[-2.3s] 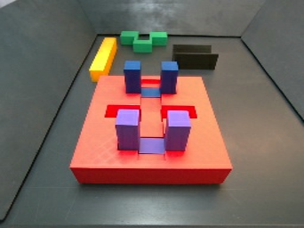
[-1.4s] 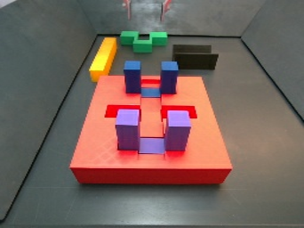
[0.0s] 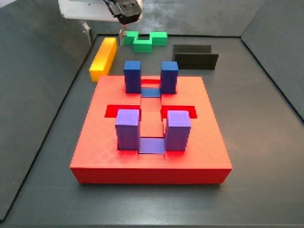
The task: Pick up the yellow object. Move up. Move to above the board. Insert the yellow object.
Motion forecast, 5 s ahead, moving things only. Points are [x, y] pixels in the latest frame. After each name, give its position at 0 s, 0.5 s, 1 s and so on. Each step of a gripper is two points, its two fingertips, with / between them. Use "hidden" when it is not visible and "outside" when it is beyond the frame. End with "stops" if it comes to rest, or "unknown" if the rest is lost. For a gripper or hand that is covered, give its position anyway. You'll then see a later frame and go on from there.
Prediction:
long yellow block: [104, 58] [104, 58] [104, 58] [104, 58] [102, 58] [102, 57] [105, 54] [105, 48] [103, 34] [96, 1] hidden
gripper: [120, 44]/[92, 43] [118, 51]/[90, 49] [117, 56]/[89, 54] [116, 58]/[89, 56] [111, 58]/[94, 56] [110, 57]/[97, 56] [112, 55]/[100, 54] [114, 55]/[102, 54] [112, 38]/[99, 38] outside outside

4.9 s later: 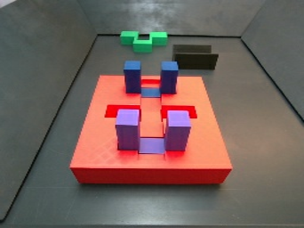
long yellow block: hidden hidden hidden hidden hidden hidden [192, 2] [185, 14] [177, 47] [171, 72] [166, 74]
gripper: outside outside outside outside outside outside outside [193, 1]/outside [187, 43]/[162, 41] [181, 67]/[158, 64] [175, 67]/[152, 65]

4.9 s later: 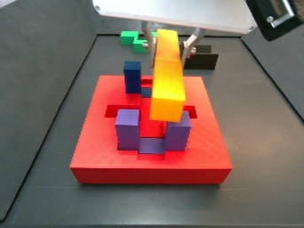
long yellow block: [168, 74] [158, 75] [148, 77] [152, 80] [154, 85] [150, 87] [148, 88] [150, 87] [153, 88] [153, 91] [153, 100]
gripper: [177, 67]/[154, 64] [163, 68]/[140, 66] [159, 69]/[135, 66] [160, 70]/[136, 68] [166, 76]/[143, 74] [160, 79]/[137, 77] [158, 80]/[136, 78] [159, 79]/[136, 77] [163, 79]/[140, 77] [161, 81]/[138, 80] [160, 91]/[138, 90]

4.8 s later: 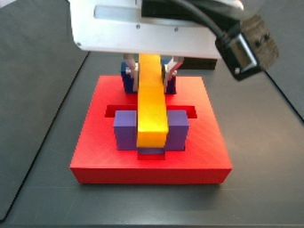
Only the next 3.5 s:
long yellow block: [152, 98] [155, 102] [156, 105] [154, 106] [154, 109] [152, 111] [152, 113] [152, 114]
gripper: [160, 88]/[138, 87] [164, 93]/[142, 92] [164, 95]/[142, 94] [163, 97]/[141, 96] [163, 100]/[142, 98] [162, 102]/[141, 99] [160, 107]/[140, 105] [160, 107]/[140, 104]

